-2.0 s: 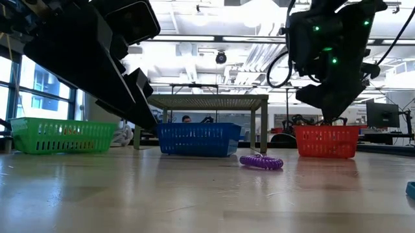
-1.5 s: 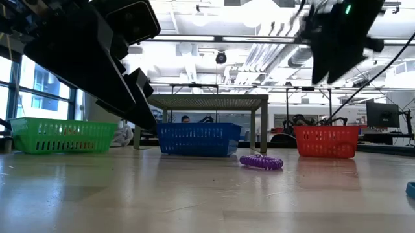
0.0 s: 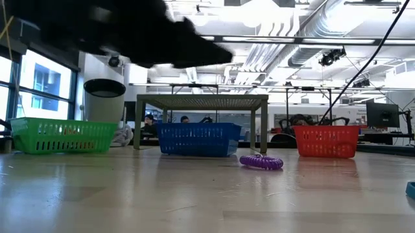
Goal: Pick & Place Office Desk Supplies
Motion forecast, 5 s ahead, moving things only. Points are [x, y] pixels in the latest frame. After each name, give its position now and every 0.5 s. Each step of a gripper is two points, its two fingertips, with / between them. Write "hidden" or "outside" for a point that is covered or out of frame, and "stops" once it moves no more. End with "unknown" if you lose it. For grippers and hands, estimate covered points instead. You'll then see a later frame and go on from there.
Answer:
purple spiral coil band: [261, 162] [261, 162] [261, 162] [262, 162] [262, 163] [258, 164] [228, 115] [147, 52] [86, 38] [79, 85] [64, 115]
robot's left gripper: [228, 60]/[218, 57] [258, 106]/[256, 108] [264, 127]/[257, 133] [261, 160]/[253, 170] [240, 190]/[235, 198] [231, 201]/[231, 202] [223, 147]/[223, 147] outside [91, 38]/[91, 38] [87, 76]/[87, 76] [71, 114]/[72, 114]

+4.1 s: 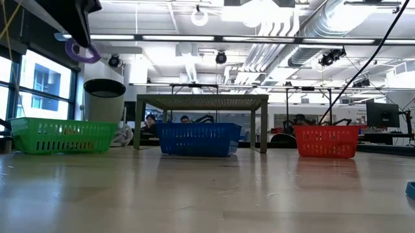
purple spiral coil band: [82, 50] [78, 93] [60, 121] hidden hidden hidden hidden hidden hidden hidden hidden
teal rubber wristband: [412, 190] [412, 190] [412, 190] [412, 190] [412, 190] [412, 190] [412, 190] [412, 190] [412, 190] [397, 177] [361, 142]
robot's left gripper: [90, 45]/[90, 45] [86, 86]/[86, 86] [70, 115]/[71, 115] [79, 104]/[82, 103] [141, 53]/[141, 46] [129, 60]/[123, 52] [123, 76]/[113, 68] stops
robot's right gripper: outside outside outside outside outside outside outside outside/[373, 129] outside/[397, 189] outside/[408, 215] [373, 162]/[373, 161]

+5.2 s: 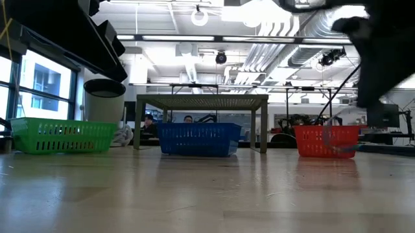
teal rubber wristband: [347, 129] [315, 87] [329, 115] [329, 126] hidden hidden hidden hidden hidden hidden hidden
red plastic basket: [326, 141] [326, 141] [326, 141] [326, 141] [326, 141] [326, 141] [326, 141] [326, 141] [331, 140] [343, 122] [318, 67]
robot's left gripper: [123, 77]/[114, 68] [122, 77]/[114, 68] [110, 76]/[99, 65] [105, 75]/[93, 63] [105, 75]/[94, 63] [103, 91]/[91, 82] [102, 100]/[90, 91] [102, 100]/[90, 91] [102, 100]/[90, 91] [101, 100]/[90, 92] [85, 98]/[69, 87]
robot's right gripper: [357, 111]/[357, 111] [315, 68]/[315, 68] [331, 98]/[331, 98] [328, 106]/[331, 98] [331, 101]/[335, 92] [319, 106]/[323, 102] [313, 120]/[319, 115] [313, 132]/[318, 127] [321, 142]/[322, 140] [347, 125]/[347, 125] [318, 61]/[318, 61]

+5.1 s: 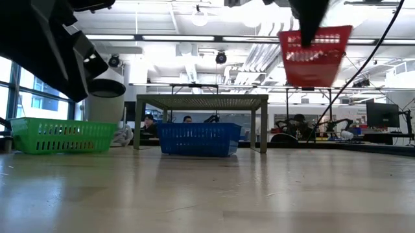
red plastic basket: [313, 56] [281, 64] [250, 72] [243, 78] [239, 83] stops
robot's left gripper: [81, 96]/[64, 84] [56, 85]/[31, 68] [77, 76]/[58, 58] [94, 80]/[77, 65] [86, 79]/[67, 63] [70, 75]/[45, 56] [70, 75]/[46, 57] [87, 58]/[64, 37] [177, 77]/[173, 77] [193, 94]/[194, 95] [196, 94]/[196, 95]
robot's right gripper: [310, 52]/[310, 52] [274, 51]/[274, 51] [248, 65]/[248, 65] [235, 76]/[235, 76] [236, 85]/[236, 85] [235, 83]/[236, 84] [238, 72]/[237, 70] outside/[258, 8] outside outside outside

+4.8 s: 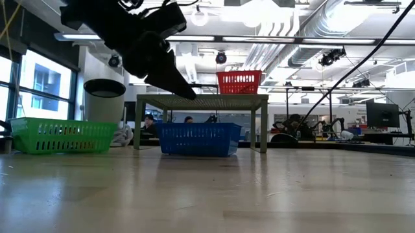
blue plastic basket: [198, 139] [198, 139] [198, 139] [198, 139] [197, 139] [195, 139] [186, 87] [169, 26] [173, 63] [178, 74] [183, 78]
robot's left gripper: [194, 95]/[194, 97] [198, 99]/[195, 101] [202, 99]/[202, 101] [192, 118]/[189, 123] [195, 147]/[193, 159] [192, 141]/[192, 146] [188, 92]/[188, 92] [169, 25]/[169, 25] [174, 60]/[174, 60] [177, 71]/[177, 71] [193, 73]/[193, 73]

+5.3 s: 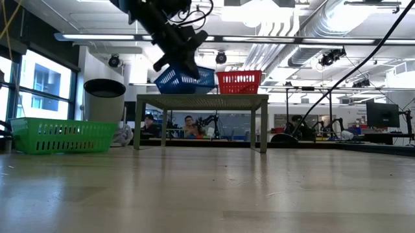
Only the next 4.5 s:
robot's left gripper: [198, 76]/[198, 76] [199, 74]/[203, 72] [193, 41]/[196, 38] [179, 53]/[177, 50] [174, 67]/[172, 66] [173, 70]/[171, 69] [173, 81]/[171, 80] [181, 76]/[181, 76] [193, 70]/[193, 70] [203, 72]/[203, 72]

